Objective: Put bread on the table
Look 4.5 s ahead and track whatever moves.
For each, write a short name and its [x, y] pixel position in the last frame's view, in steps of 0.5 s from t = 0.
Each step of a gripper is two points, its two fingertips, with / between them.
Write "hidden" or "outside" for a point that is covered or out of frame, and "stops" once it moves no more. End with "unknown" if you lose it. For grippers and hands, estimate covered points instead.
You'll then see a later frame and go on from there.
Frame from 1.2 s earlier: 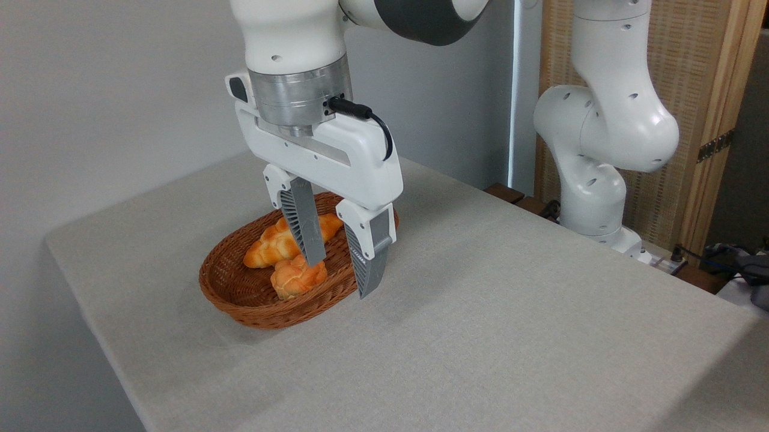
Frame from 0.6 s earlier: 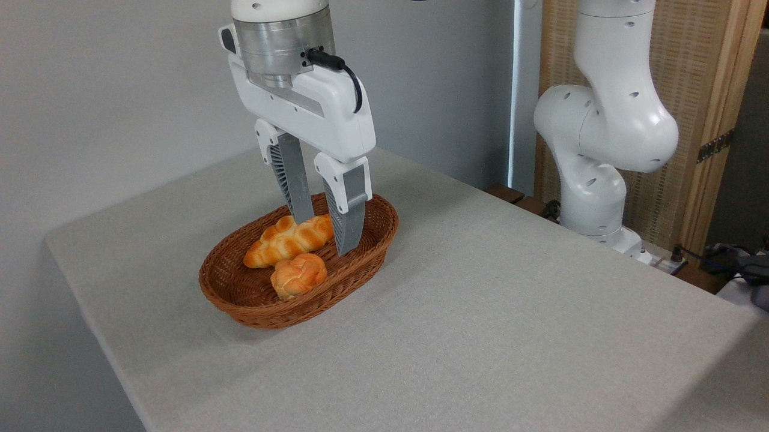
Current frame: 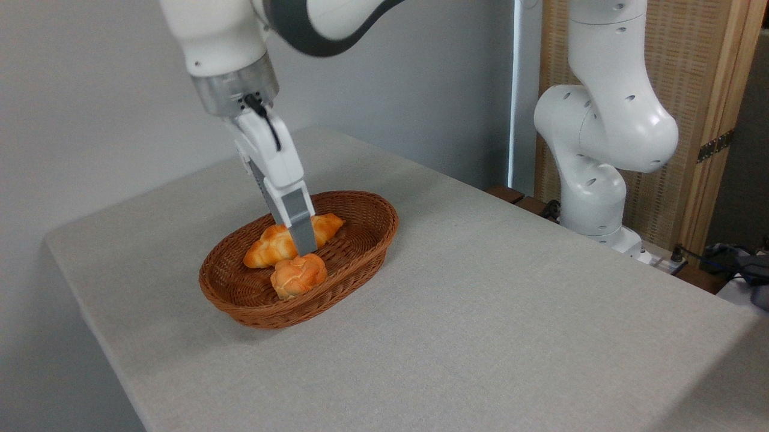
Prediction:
round bread roll: [298, 276] [298, 276] [298, 276] [298, 276] [298, 276] [297, 275] [303, 264] [339, 282] [344, 323] [348, 356]
robot gripper: [292, 234]/[306, 253] [288, 253]/[296, 276] [294, 259]/[296, 283] [297, 266]/[295, 291] [294, 271]/[293, 290] [290, 274]/[290, 283] [296, 259]/[300, 266] [329, 276]/[338, 284] [327, 293]/[356, 308] [326, 306]/[371, 326]

